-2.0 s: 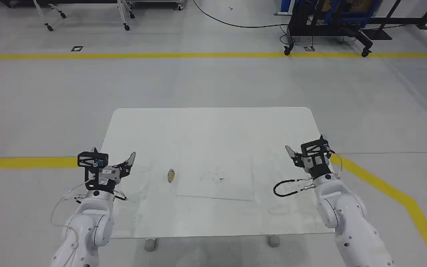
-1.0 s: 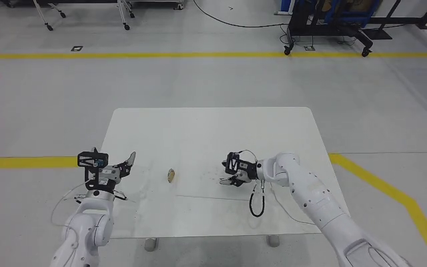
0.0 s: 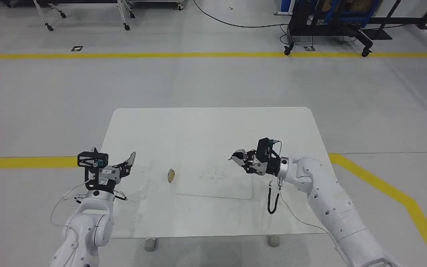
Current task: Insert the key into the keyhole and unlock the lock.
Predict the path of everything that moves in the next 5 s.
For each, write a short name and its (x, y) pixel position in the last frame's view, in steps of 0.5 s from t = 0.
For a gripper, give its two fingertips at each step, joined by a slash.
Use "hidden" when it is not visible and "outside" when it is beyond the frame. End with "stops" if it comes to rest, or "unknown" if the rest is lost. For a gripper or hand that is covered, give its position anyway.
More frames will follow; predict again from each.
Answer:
small silver key: (232, 158) (229, 158) (218, 153) (204, 147) (202, 146) (202, 148) (199, 154) (202, 163) (206, 166) (218, 159) (218, 159)
left gripper: (95, 148)/(135, 152) (96, 143)/(136, 146) (137, 142)/(163, 145) (187, 143)/(196, 145) (197, 144)/(201, 146) (198, 146)/(202, 149) (195, 150)/(197, 154) (200, 159)/(202, 162) (196, 158)/(201, 163) (167, 138)/(187, 154) (162, 166)/(177, 184)
right gripper: (232, 158)/(233, 156) (230, 158)/(232, 156) (219, 154)/(221, 151) (205, 149)/(208, 145) (204, 147)/(206, 144) (204, 148)/(206, 144) (207, 174)/(211, 155) (206, 169)/(209, 161) (209, 166)/(212, 162) (220, 160)/(223, 157) (220, 160)/(223, 157)

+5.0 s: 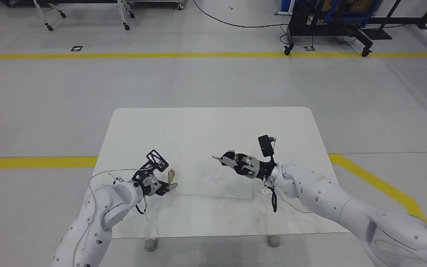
small silver key: (218, 159) (218, 159) (218, 159) (218, 155) (218, 140) (215, 139) (209, 144) stops
brass padlock: (171, 176) (171, 175) (170, 169) (174, 158) (187, 157) (189, 150) (191, 147) (193, 140) stops
left gripper: (162, 166)/(177, 184) (168, 171)/(172, 173) (166, 163)/(170, 166) (169, 151)/(172, 155) (185, 153)/(186, 157) (187, 147)/(188, 152) (189, 144)/(190, 150) (190, 136)/(191, 142) (191, 130)/(193, 135) stops
right gripper: (220, 160)/(223, 157) (220, 160)/(223, 157) (220, 160)/(223, 157) (220, 156)/(223, 153) (221, 142)/(224, 138) (218, 141)/(221, 138) (211, 146)/(214, 142) stops

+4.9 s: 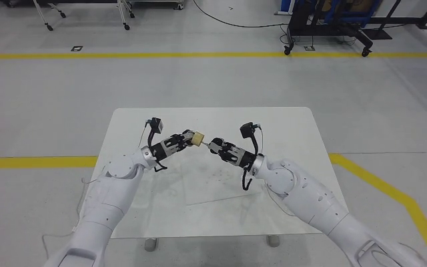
small silver key: (206, 144) (207, 144) (209, 140) (209, 142) (210, 138) (210, 139) (209, 138) (209, 138) (206, 136) (204, 132) (206, 133)
brass padlock: (195, 138) (190, 138) (192, 136) (197, 132) (200, 130) (201, 130) (202, 130) (203, 132) (201, 131) (200, 126) (201, 127)
left gripper: (191, 132)/(193, 136) (187, 129)/(191, 133) (187, 131)/(189, 135) (192, 127)/(196, 129) (196, 123)/(199, 127) (197, 124)/(200, 127) (197, 124)/(200, 127) (198, 125)/(202, 129) (196, 124)/(199, 127) (195, 120)/(198, 123) (196, 120)/(199, 123)
right gripper: (209, 146)/(212, 142) (209, 145)/(212, 141) (212, 141)/(216, 138) (211, 143)/(214, 140) (213, 140)/(216, 138) (212, 140)/(215, 138) (211, 140)/(213, 138) (210, 139)/(213, 136) (218, 130)/(220, 137) (216, 138)/(219, 144) (216, 142)/(218, 149)

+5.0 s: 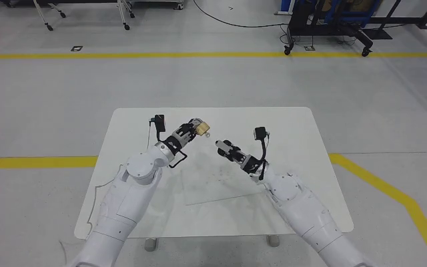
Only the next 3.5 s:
small silver key: (206, 133) (211, 131) (211, 132) (211, 132) (211, 133) (218, 130) (220, 135) (216, 166)
brass padlock: (201, 127) (206, 125) (206, 125) (206, 126) (206, 126) (211, 127) (212, 132) (211, 160)
left gripper: (196, 120)/(199, 123) (199, 117)/(204, 121) (199, 118)/(204, 122) (199, 119)/(204, 123) (199, 119)/(204, 123) (202, 121)/(207, 124) (201, 125)/(206, 128) (205, 151)/(208, 156)
right gripper: (216, 142)/(218, 149) (218, 133)/(214, 145) (216, 134)/(213, 143) (213, 136)/(211, 142) (211, 134)/(211, 140) (220, 130)/(220, 133) (243, 117)/(230, 128) (252, 113)/(229, 131)

